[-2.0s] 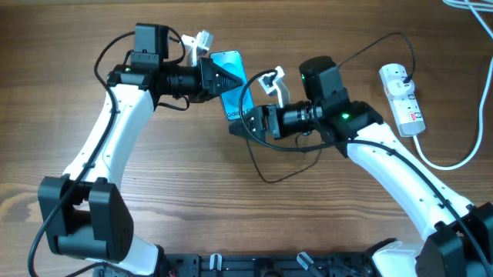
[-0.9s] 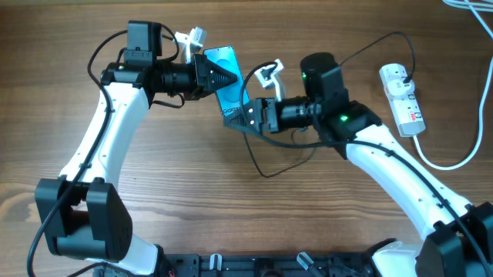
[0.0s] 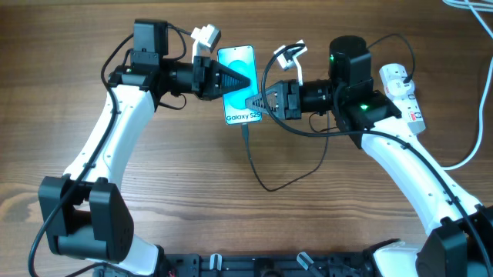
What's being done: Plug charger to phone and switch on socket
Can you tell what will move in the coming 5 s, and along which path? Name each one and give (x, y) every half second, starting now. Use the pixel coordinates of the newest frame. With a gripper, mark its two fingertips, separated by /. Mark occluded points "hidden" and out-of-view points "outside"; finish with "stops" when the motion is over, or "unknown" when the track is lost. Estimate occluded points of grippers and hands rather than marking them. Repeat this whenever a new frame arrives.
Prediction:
smartphone with blue screen: (240, 85) (248, 84) (257, 84) (261, 94) (253, 114) (246, 117) (240, 120) (235, 123) stops
black charging cable plug: (245, 131) (250, 129) (256, 128) (258, 133) (254, 147) (251, 149) (247, 152) stops
robot's left gripper: (248, 83)/(248, 83) (260, 82)/(260, 82) (253, 79)/(262, 76) (197, 105)/(227, 92) (187, 108)/(219, 95) stops
robot's right gripper: (247, 103)/(248, 102) (247, 106)/(248, 105) (248, 104)/(248, 104) (255, 112)/(256, 112) (246, 130)/(249, 131) (238, 126)/(252, 129) (222, 132)/(244, 135) (228, 128)/(254, 131) (286, 94)/(316, 98) (357, 80)/(391, 91) (425, 103)/(425, 104)

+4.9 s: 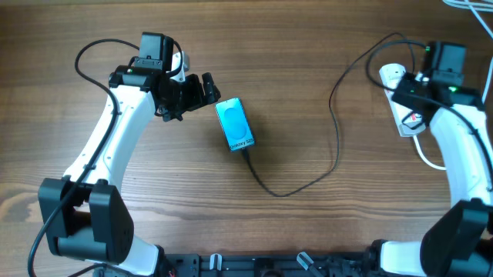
robot's right gripper: (413, 94)/(413, 94) (412, 98)/(441, 120) (415, 97)/(442, 121) (413, 99)/(441, 123) (419, 97)/(447, 121) (418, 97)/(445, 120) (413, 97)/(440, 119) (411, 100)/(440, 120) (409, 95)/(438, 114) (404, 100)/(435, 116) (402, 97)/(429, 114)

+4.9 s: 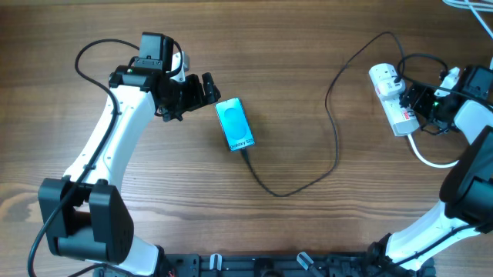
robot's right gripper: (401, 97)/(429, 114) (404, 98)/(430, 116) (403, 97)/(432, 113) (406, 95)/(433, 114) (403, 95)/(430, 115) (405, 93)/(433, 113) (405, 94)/(434, 112) (406, 90)/(436, 108) (403, 95)/(433, 112) (405, 97)/(437, 112) (411, 87)/(441, 106)

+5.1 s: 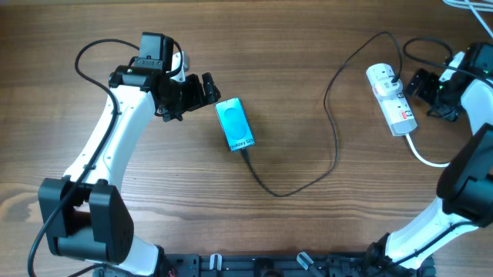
robot's left gripper: (187, 108)/(219, 95) (187, 108)/(219, 95) (187, 108)/(219, 95) (187, 108)/(219, 95) (187, 108)/(219, 95) (187, 108)/(219, 95) (187, 108)/(219, 95) (82, 142)/(133, 127) (76, 193)/(122, 185) (107, 137)/(146, 134) (134, 149)/(170, 143)
robot's right gripper: (407, 88)/(437, 106) (400, 95)/(429, 112) (398, 96)/(425, 115) (407, 83)/(436, 100) (406, 76)/(436, 89) (414, 61)/(445, 72) stops

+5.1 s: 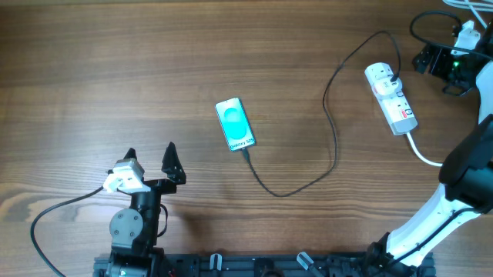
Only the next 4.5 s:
robot's right gripper: (414, 61)/(445, 72) (414, 60)/(445, 72) (474, 4)/outside (347, 111)/(385, 98) (337, 159)/(374, 152) (357, 142)/(401, 138) stops

